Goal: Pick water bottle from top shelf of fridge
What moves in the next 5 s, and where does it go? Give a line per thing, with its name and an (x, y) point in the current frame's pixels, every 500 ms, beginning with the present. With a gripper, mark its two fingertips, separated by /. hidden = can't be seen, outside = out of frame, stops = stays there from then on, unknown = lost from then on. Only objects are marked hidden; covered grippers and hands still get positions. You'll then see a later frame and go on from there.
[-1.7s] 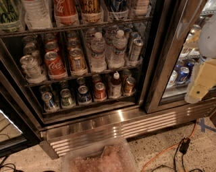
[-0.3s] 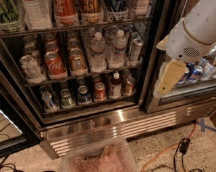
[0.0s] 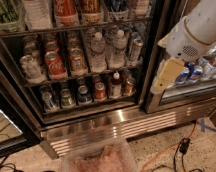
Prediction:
robot gripper with yellow fingers: (154, 92)/(159, 43) (137, 76)/(149, 31) (126, 68)/(141, 23) (112, 64)/(127, 15) (86, 61)/(99, 5) (61, 64)/(73, 3) (59, 63)/(75, 3) (46, 61)/(71, 7) (35, 55)/(64, 3) (29, 51)/(59, 1) (24, 50)/(55, 2)

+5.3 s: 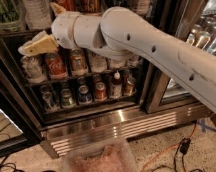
robot gripper with yellow fingers: (21, 50)/(52, 4) (13, 52)/(46, 8) (6, 49)/(43, 6) (6, 46)/(45, 6) (7, 44)/(48, 7) (6, 42)/(48, 5) (4, 40)/(46, 3) (2, 38)/(45, 2) (1, 36)/(45, 1) (1, 33)/(47, 0) (1, 33)/(47, 0)

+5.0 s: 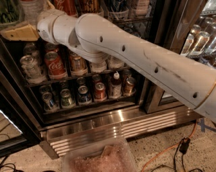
clear plastic water bottle: (34, 12) (34, 12) (34, 12) (33, 12) (32, 12) (32, 12) (32, 11) (32, 11) (31, 10) (30, 8) (28, 6)
robot gripper with yellow fingers: (1, 33)/(47, 0) (0, 31)/(48, 0) (1, 29)/(48, 0) (8, 21)/(44, 0) (15, 14)/(40, 0) (18, 13)/(39, 0) (19, 12)/(40, 0) (18, 12)/(39, 0) (18, 11)/(39, 0) (16, 8)/(37, 0) (14, 6)/(35, 0)

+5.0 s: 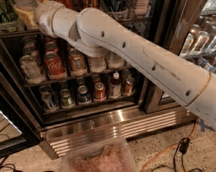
clear plastic water bottle: (28, 6) (28, 6) (27, 5) (25, 5) (24, 5) (22, 4) (22, 4) (18, 4) (14, 6) (13, 8) (14, 9)
robot gripper with yellow fingers: (14, 6)/(35, 0) (14, 5)/(35, 0) (13, 5)/(34, 0) (11, 6)/(33, 0) (11, 7)/(32, 0) (9, 6)/(30, 0) (8, 6)/(30, 0) (4, 6)/(26, 0) (1, 13)/(23, 0) (0, 17)/(22, 0) (0, 18)/(23, 0)

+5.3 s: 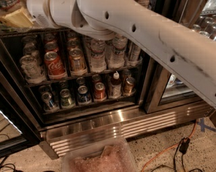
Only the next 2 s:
clear plastic water bottle: (14, 10) (23, 13) (26, 14) (26, 17) (28, 21)
robot gripper with yellow fingers: (1, 19)/(23, 0) (12, 24)/(33, 1) (16, 25)/(36, 2) (15, 28)/(37, 4) (18, 33)/(41, 9)

